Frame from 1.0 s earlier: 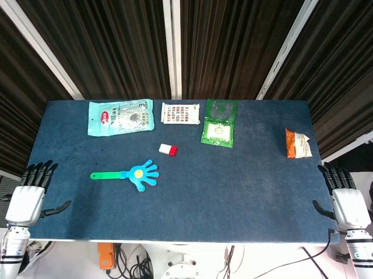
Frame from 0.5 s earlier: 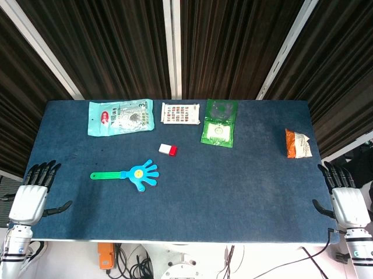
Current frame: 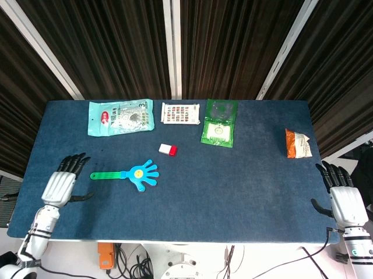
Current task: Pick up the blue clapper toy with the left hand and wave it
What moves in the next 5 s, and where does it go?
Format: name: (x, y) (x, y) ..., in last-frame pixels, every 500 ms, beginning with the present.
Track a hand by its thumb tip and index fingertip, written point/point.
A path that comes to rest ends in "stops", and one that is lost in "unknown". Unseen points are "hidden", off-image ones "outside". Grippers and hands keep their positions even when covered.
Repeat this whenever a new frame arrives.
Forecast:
blue hand-shaped clapper toy with green handle: (129, 175) (129, 175) (129, 175) (129, 175) (129, 175) (128, 170) (125, 174) (122, 164) (106, 148) (84, 138) (109, 157)
left robot hand: (93, 194)/(90, 157) (115, 188)/(118, 154) (120, 183)/(123, 161) (121, 181)/(125, 166) (121, 180)/(125, 168) (120, 174)/(121, 165) (117, 177)/(117, 168) (118, 174)/(117, 163) (110, 166)/(105, 159) (95, 154)/(90, 150) (102, 165)/(98, 158)
right robot hand: (311, 199)/(316, 164) (316, 199)/(321, 164) (317, 199)/(323, 163) (318, 199)/(323, 163) (319, 198)/(325, 163) (319, 198)/(325, 163) (319, 198)/(325, 163) (319, 198)/(324, 164) (318, 199)/(323, 164) stops

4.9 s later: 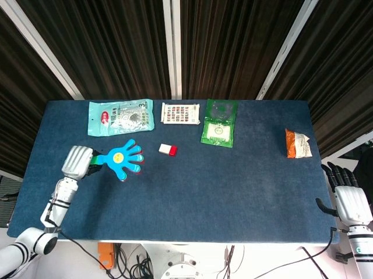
blue hand-shaped clapper toy with green handle: (111, 159) (103, 148) (94, 141) (99, 151) (114, 160) (88, 138) (110, 148) (129, 179) (140, 181) (142, 199) (142, 199)
left robot hand: (102, 165)/(99, 159) (101, 162)/(97, 156) (100, 156)/(95, 153) (102, 161)/(98, 157) (107, 169)/(104, 163) (106, 158)/(100, 153) (116, 160)/(110, 157) (116, 180)/(115, 174) (133, 184)/(129, 173) (119, 187)/(119, 148) (86, 190)/(83, 152)

